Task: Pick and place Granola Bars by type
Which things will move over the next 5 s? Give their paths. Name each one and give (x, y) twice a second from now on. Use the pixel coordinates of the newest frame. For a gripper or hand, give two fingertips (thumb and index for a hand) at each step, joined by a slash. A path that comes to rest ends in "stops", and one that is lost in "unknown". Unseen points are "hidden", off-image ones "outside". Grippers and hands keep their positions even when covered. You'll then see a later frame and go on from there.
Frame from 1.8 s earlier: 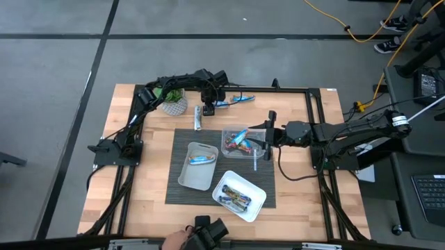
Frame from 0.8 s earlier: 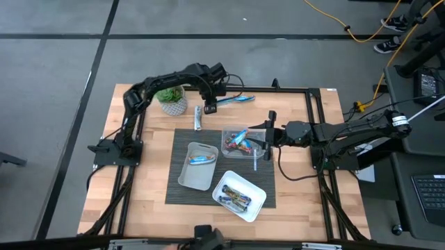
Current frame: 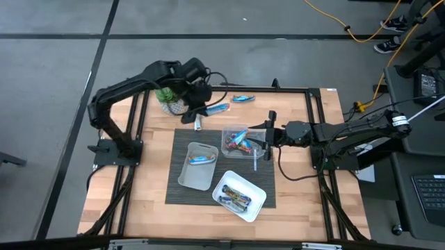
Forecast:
blue granola bar with pink end: (216, 109) (202, 131) (200, 143) (201, 150) (208, 148) (219, 144) (225, 138) (223, 129) (229, 127) (237, 136) (238, 142)
robot's left gripper: (209, 113)/(209, 114) (196, 133)/(195, 134) (193, 145)/(192, 146) (192, 152)/(191, 152) (194, 154)/(193, 155) (211, 150)/(210, 151) (218, 139)/(217, 139) (213, 125)/(212, 126) (221, 129)/(220, 129) (233, 141)/(232, 142) (232, 144)/(232, 145)

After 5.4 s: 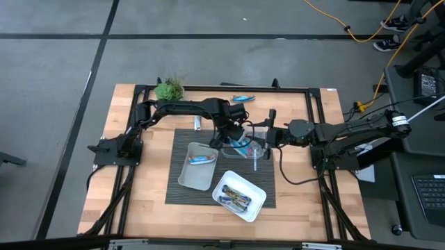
robot's left gripper: (233, 140)/(230, 143) (225, 129)/(221, 136) (205, 112)/(203, 119) (197, 96)/(199, 101) (197, 95)/(200, 100) (192, 104)/(195, 110) (196, 110)/(199, 119) (198, 109)/(201, 118) (195, 111)/(198, 120) (197, 117)/(198, 119) (207, 119)/(207, 119)

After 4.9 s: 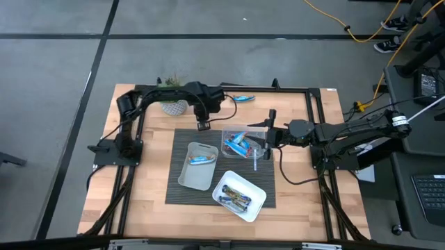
robot's left gripper: (204, 119)/(204, 119) (211, 123)/(210, 123) (202, 145)/(202, 145) (197, 161)/(197, 161) (192, 158)/(192, 158) (198, 163)/(198, 163) (198, 162)/(198, 164) (199, 156)/(199, 162) (200, 150)/(201, 155) stops
robot's right gripper: (246, 136)/(247, 126) (246, 136)/(247, 126) (246, 136)/(247, 126) (246, 136)/(247, 126) (246, 136)/(247, 126) (246, 136)/(247, 126) (246, 136)/(247, 126) (246, 136)/(247, 126) (246, 132)/(248, 122) (251, 95)/(255, 85) (244, 97)/(247, 84)

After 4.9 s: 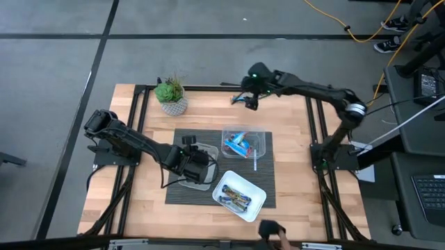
hand on the right: (274, 245)/(281, 231) (271, 237)/(275, 219) (270, 235)/(272, 217) (271, 229)/(271, 215) (276, 229)/(276, 216) (278, 228)/(278, 214) (279, 228)/(278, 214) (279, 228)/(278, 215) (280, 229)/(278, 216) (280, 230)/(279, 218) (280, 231)/(280, 220)
robot's right gripper: (244, 98)/(248, 84) (246, 102)/(248, 90) (247, 106)/(248, 93) (248, 107)/(249, 95) (252, 106)/(253, 96) (257, 108)/(257, 98) (257, 104)/(256, 94) (256, 105)/(255, 96) (256, 106)/(255, 98) (257, 107)/(257, 99) (257, 111)/(257, 103)

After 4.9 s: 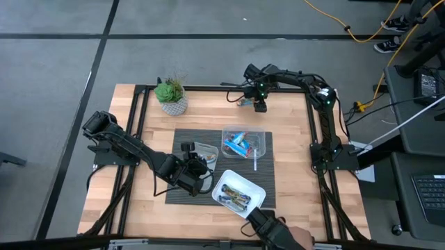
blue granola bar with orange end: (248, 101) (248, 101) (252, 108) (253, 107) (253, 107) (253, 107) (253, 107) (254, 108) (254, 108) (255, 108) (256, 105)

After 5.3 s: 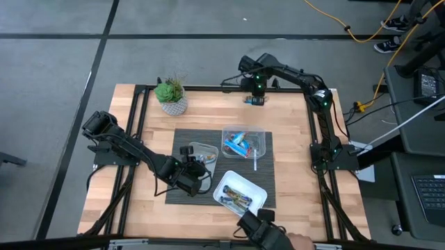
blue granola bar with orange end: (256, 100) (233, 106) (227, 129) (221, 141) (226, 143) (225, 147) (222, 150) (203, 162) (184, 174) (187, 168) (191, 161)
hand on the right: (280, 238)/(280, 228) (263, 248)/(259, 242) outside outside outside outside outside outside outside outside outside
robot's left gripper: (200, 163)/(201, 168) (195, 154)/(196, 159) (192, 154)/(193, 160) (192, 150)/(193, 155) (205, 146)/(207, 159) (217, 144)/(220, 158) (221, 152)/(222, 157) (218, 155)/(218, 156) (194, 170)/(194, 170) (202, 155)/(202, 155) (197, 146)/(197, 146)
robot's right gripper: (257, 98)/(257, 98) (234, 104)/(234, 104) (230, 125)/(230, 125) (226, 138)/(226, 138) (225, 143)/(225, 143) (224, 149)/(224, 149) (223, 149)/(223, 149) (224, 151)/(224, 149) (237, 152)/(237, 149) (239, 156)/(238, 153) (240, 156)/(239, 153)

